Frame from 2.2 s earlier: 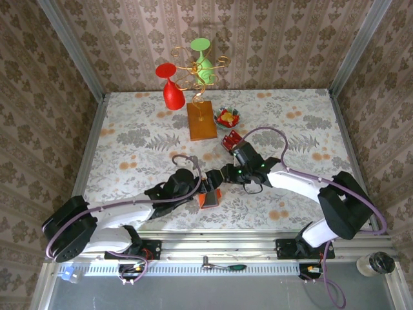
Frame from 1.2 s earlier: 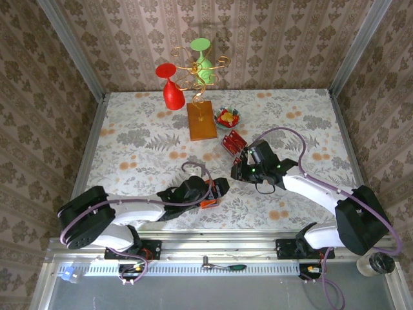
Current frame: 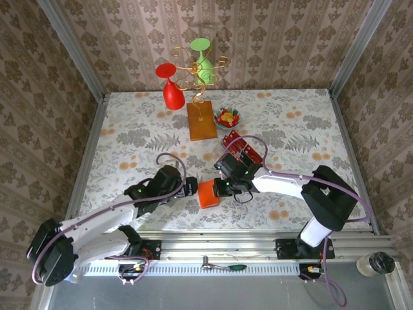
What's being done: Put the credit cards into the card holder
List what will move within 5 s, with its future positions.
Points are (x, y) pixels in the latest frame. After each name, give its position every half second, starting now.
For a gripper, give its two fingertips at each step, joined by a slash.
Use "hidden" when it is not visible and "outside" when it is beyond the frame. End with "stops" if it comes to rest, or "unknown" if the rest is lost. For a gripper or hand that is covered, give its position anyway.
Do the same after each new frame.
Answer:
robot's left gripper: (171, 183)/(193, 182) (179, 184)/(201, 187) (185, 187)/(207, 191) (186, 191)/(205, 194) (184, 192)/(203, 195) (185, 193)/(204, 194) stops
robot's right gripper: (215, 192)/(216, 192) (215, 193)/(216, 192) (215, 193)/(216, 193) (224, 166)/(228, 168) (222, 124)/(234, 136) (223, 116)/(232, 130) (217, 123)/(226, 135) (227, 153)/(237, 157) (222, 176)/(228, 176) (218, 187)/(224, 187) (214, 188)/(221, 188)

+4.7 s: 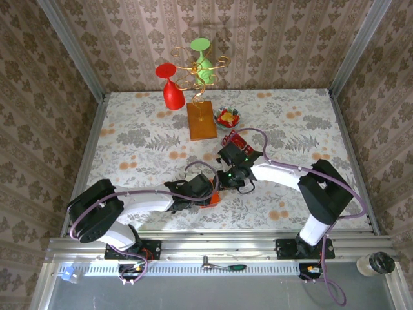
robot's left gripper: (188, 192)/(205, 193) (188, 192)/(205, 193) (188, 192)/(205, 193) (188, 192)/(205, 193) (188, 192)/(205, 193) (183, 188)/(201, 190) (182, 185)/(200, 187) (185, 185)/(202, 188) stops
robot's right gripper: (216, 188)/(223, 187) (215, 189)/(220, 188) (217, 189)/(217, 189) (214, 189)/(214, 189) (213, 190)/(214, 190) (212, 191)/(212, 191) (212, 190)/(212, 190) (214, 187)/(215, 187) stops

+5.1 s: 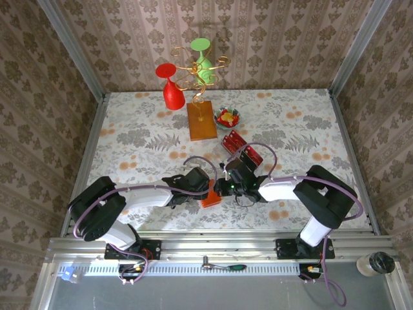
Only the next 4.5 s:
robot's left gripper: (186, 185)/(203, 188) (187, 186)/(204, 188) (187, 186)/(204, 188) (187, 186)/(204, 188) (192, 180)/(208, 184) (184, 168)/(205, 173) (141, 148)/(166, 147) (111, 154)/(134, 150) (121, 152)/(144, 151) (123, 147)/(145, 146)
robot's right gripper: (215, 188)/(215, 188) (216, 190)/(216, 190) (215, 191)/(216, 191) (214, 197)/(222, 195) (232, 183)/(245, 182) (256, 160)/(276, 167) (291, 146)/(312, 159) (290, 144)/(313, 151) (282, 143)/(305, 146) (279, 143)/(302, 146)

